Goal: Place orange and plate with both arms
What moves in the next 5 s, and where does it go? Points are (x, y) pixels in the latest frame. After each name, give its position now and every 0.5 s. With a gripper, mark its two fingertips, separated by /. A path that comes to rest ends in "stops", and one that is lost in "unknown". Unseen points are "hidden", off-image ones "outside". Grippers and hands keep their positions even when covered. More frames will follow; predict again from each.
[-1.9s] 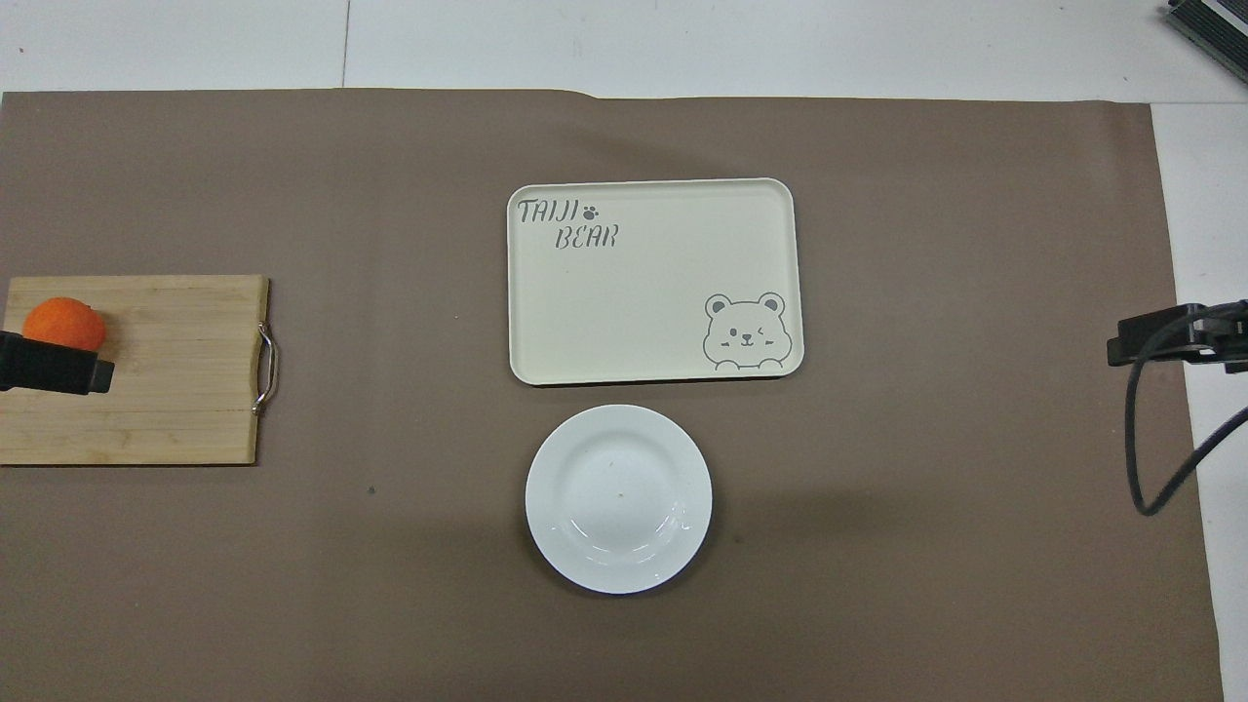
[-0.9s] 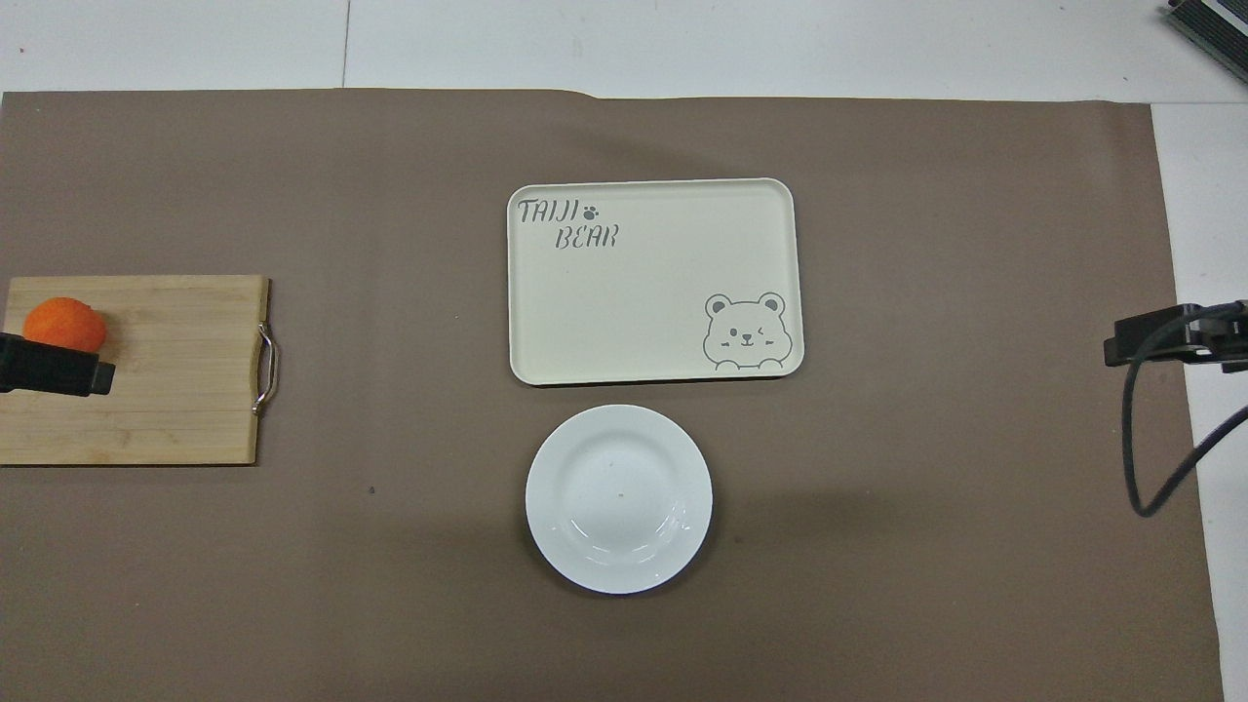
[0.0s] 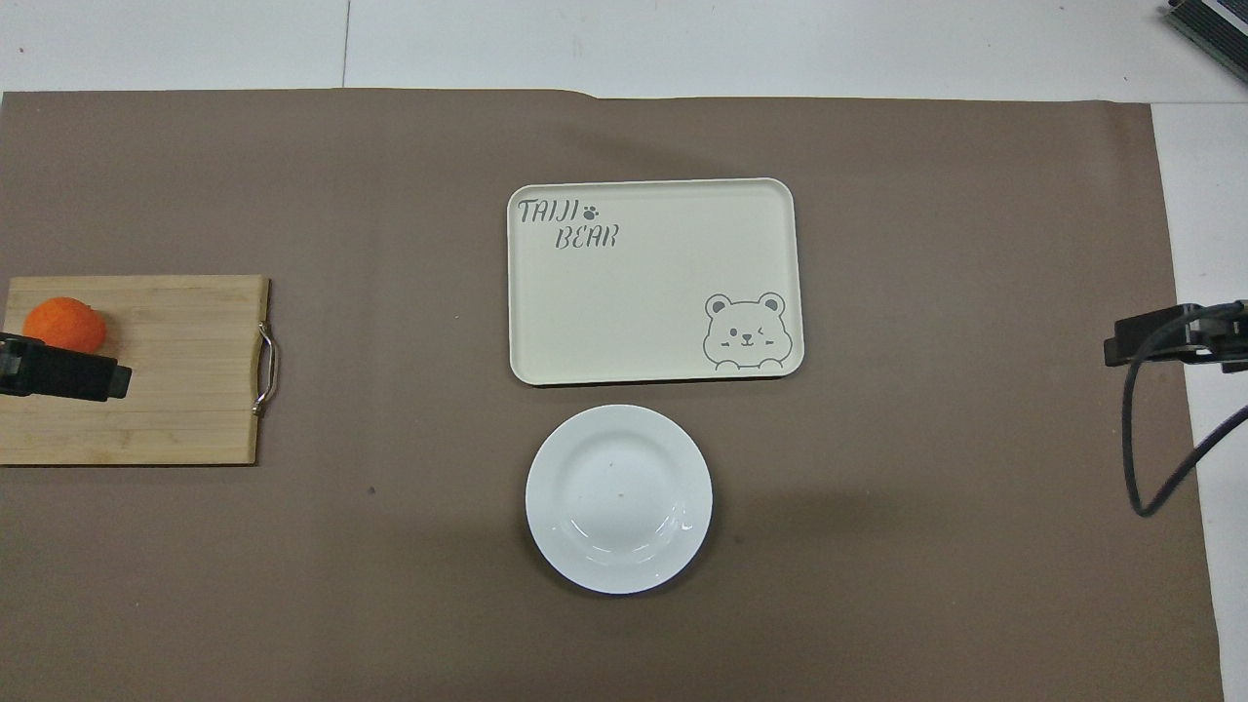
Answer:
orange: (64, 328) (64, 328) (64, 328) (64, 328) (64, 328) (65, 328) (69, 328) (72, 328) (72, 323) (105, 308) (240, 326)
robot's left gripper: (115, 380)/outside (115, 380)/outside (94, 376)/outside (25, 335)/outside (19, 330)/outside (60, 352)/outside (88, 358)/(27, 327) (93, 340)/(29, 307) (93, 334)/(40, 305) (121, 316)/(69, 281) (304, 336)/(247, 308)

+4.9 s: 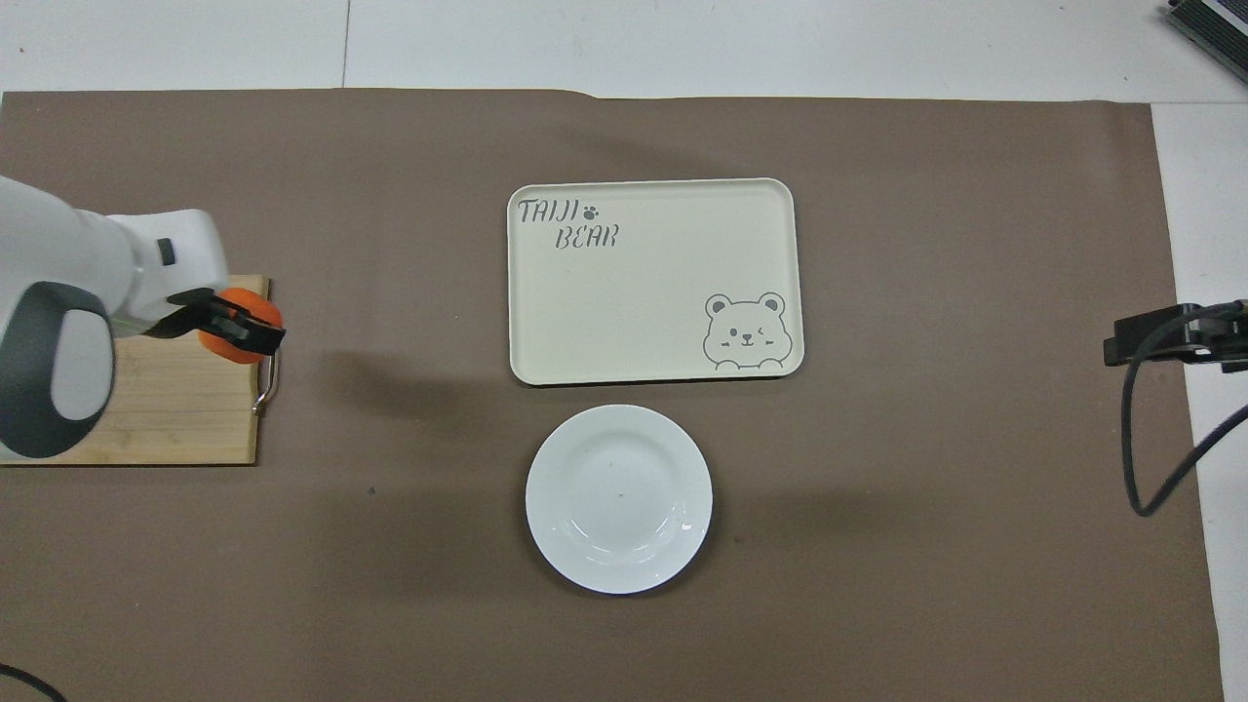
orange: (240, 326) hidden hidden hidden (612, 503) (612, 503) (612, 503) (612, 503) (612, 503) (611, 500) (598, 471)
robot's left gripper: (270, 333)/(214, 302) (540, 406)/(478, 388) (633, 478)/(575, 458) (644, 495)/(588, 475) (654, 492)/(585, 468) (599, 407)/(522, 393) (440, 290)/(350, 276) (232, 296)/(124, 269) (80, 395)/outside (32, 407)/outside (32, 403)/outside
robot's right gripper: (1224, 360)/(1115, 353) (1224, 360)/(1115, 353) (1224, 360)/(1114, 353) (1210, 358)/(1104, 359) (1102, 367)/(1018, 363) (967, 384)/(910, 376) (854, 425)/(815, 419) (779, 452)/(750, 450) (729, 464)/(705, 464) (705, 469)/(681, 468) (688, 467)/(679, 467)

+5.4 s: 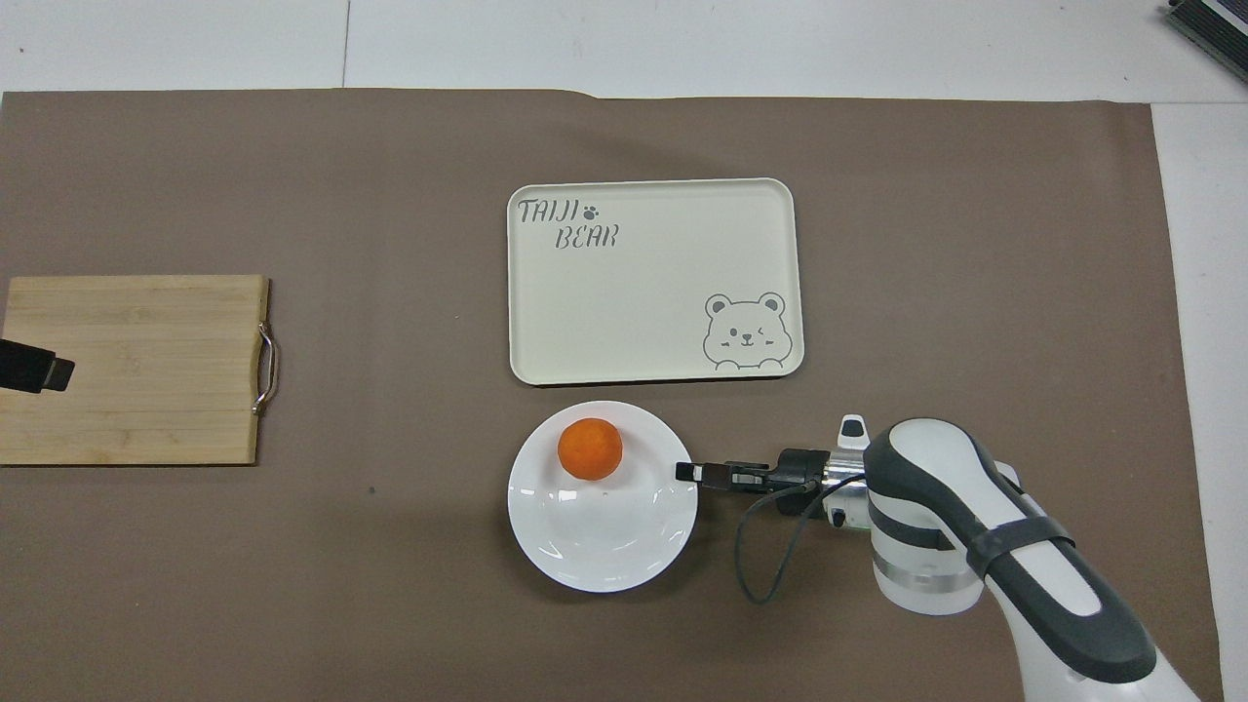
orange: (589, 449) (589, 441) (602, 388) (681, 314) (701, 225) (686, 193) (648, 209) (634, 259) (647, 299) (676, 308) (664, 309)
white round plate: (603, 495) (597, 484) (610, 433) (653, 350) (679, 265) (683, 235) (661, 250) (659, 266) stops
robot's right gripper: (679, 470)/(678, 470) (675, 457)/(674, 457) (693, 411)/(692, 411) (734, 332)/(733, 332) (764, 249)/(763, 247) (765, 225)/(764, 224) (740, 240)/(739, 239) (731, 255)/(729, 254) (740, 262)/(731, 257) (794, 234)/(758, 223) (836, 215)/(777, 205)

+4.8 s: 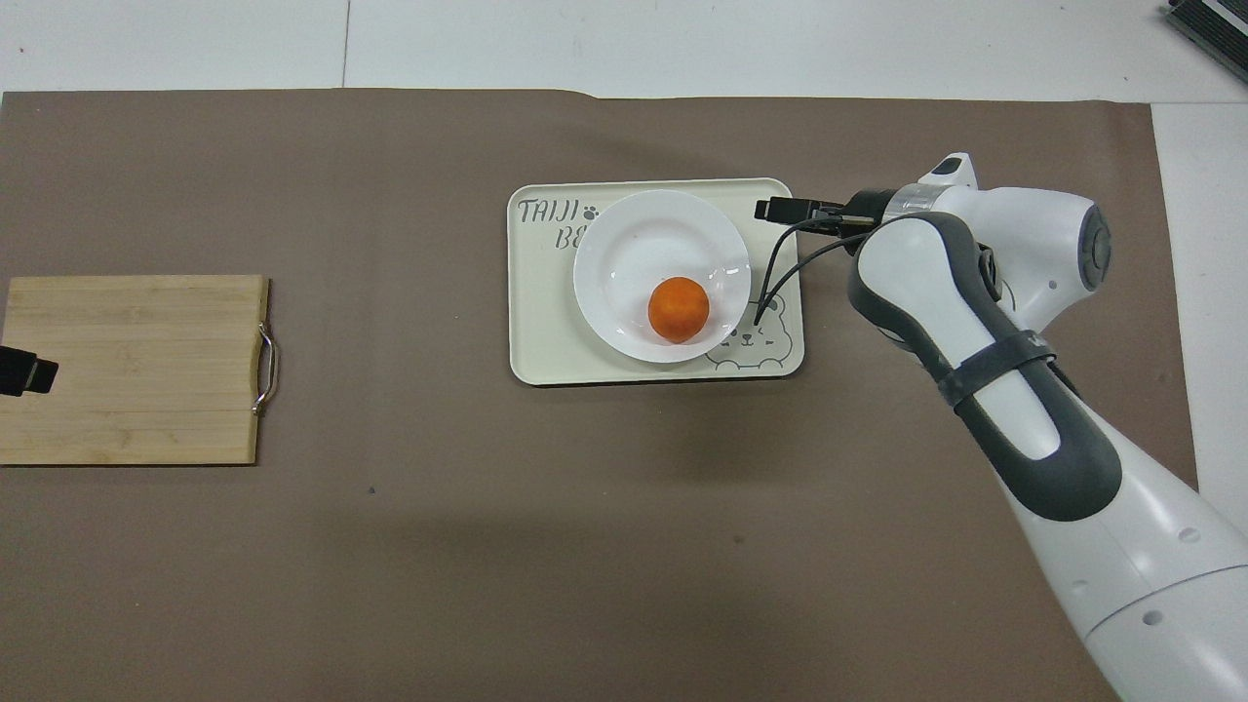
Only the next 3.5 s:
orange: (679, 308) (656, 310) stops
robot's right gripper: (813, 220)/(762, 210) (887, 227)/(817, 221) (1018, 269)/(932, 264) (1162, 351)/(1061, 339) (1196, 373)/(1092, 359) (1227, 385)/(1117, 371) (1246, 392)/(1135, 376) (1237, 391)/(1126, 376)

